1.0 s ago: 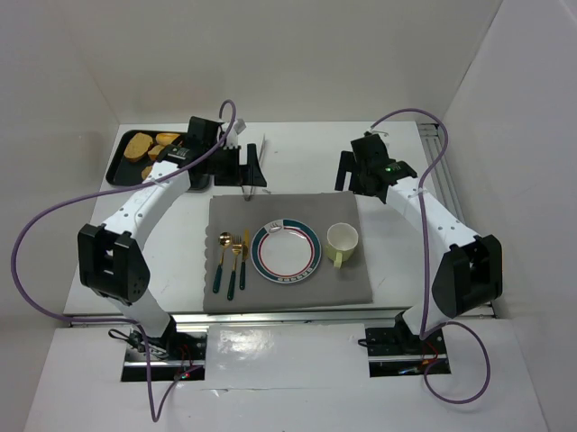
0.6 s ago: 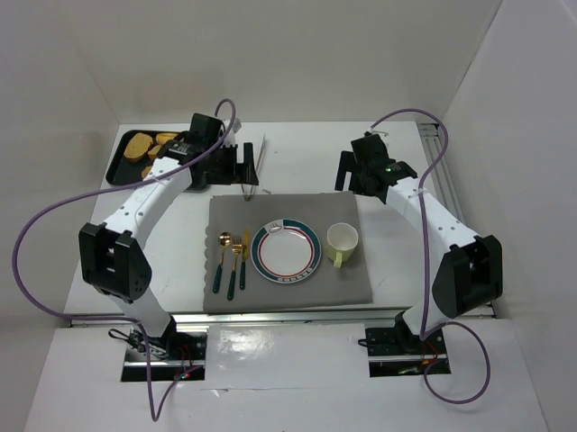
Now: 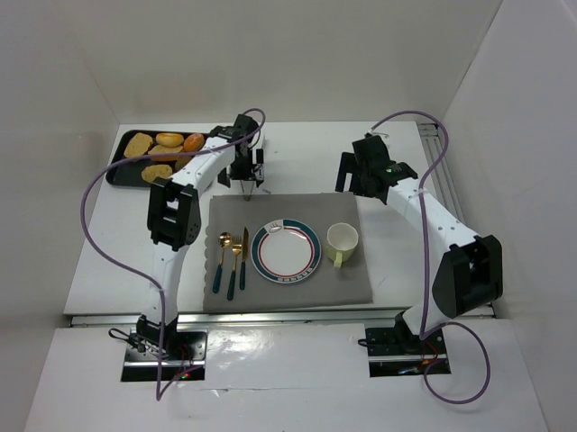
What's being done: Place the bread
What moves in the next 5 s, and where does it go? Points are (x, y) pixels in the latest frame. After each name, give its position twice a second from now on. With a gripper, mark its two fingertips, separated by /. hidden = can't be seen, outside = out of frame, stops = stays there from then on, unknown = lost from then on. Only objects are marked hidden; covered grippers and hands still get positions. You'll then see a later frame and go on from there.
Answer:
metal tongs: (250, 166) (250, 166) (245, 166) (237, 149) (232, 153) (201, 140) (194, 142) (194, 147) (193, 148) (191, 146) (190, 143)
robot's left gripper: (231, 186)/(257, 186) (233, 181)/(257, 178) (237, 171)/(248, 169) (233, 148)/(243, 147) (230, 162)/(238, 162) (195, 139)/(211, 138) (186, 145)/(200, 144) (184, 151)/(197, 151) (187, 148)/(199, 147) (186, 153)/(198, 152) (181, 145)/(191, 144)
robot's right gripper: (342, 187)/(372, 192) (340, 190)/(370, 194) (338, 192)/(368, 196) (336, 192)/(366, 197) (335, 191)/(364, 195) (336, 193)/(365, 197) (335, 197)/(364, 201) stops

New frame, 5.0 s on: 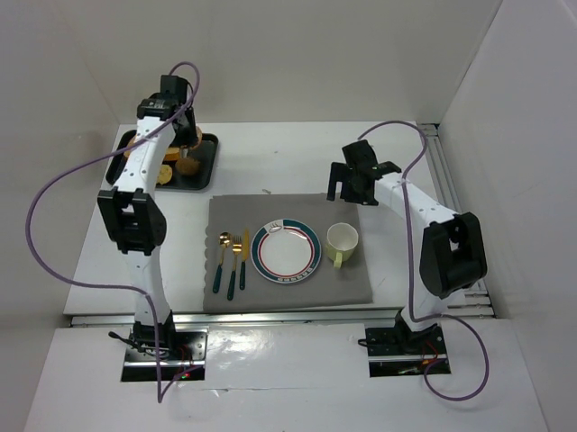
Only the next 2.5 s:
metal tongs: (187, 139) (226, 185) (264, 249) (265, 234) (251, 182) (245, 153)
orange glazed bread roll: (193, 138) (250, 177) (293, 250) (302, 256) stops
robot's left gripper: (182, 146)/(192, 145) (213, 180)/(223, 181) (257, 253)/(265, 257) (256, 234)/(270, 240) (229, 160)/(242, 160) (229, 159)/(254, 158)
robot's right gripper: (332, 198)/(361, 202) (338, 186)/(368, 191) (344, 186)/(375, 192) (344, 188)/(374, 193) stops

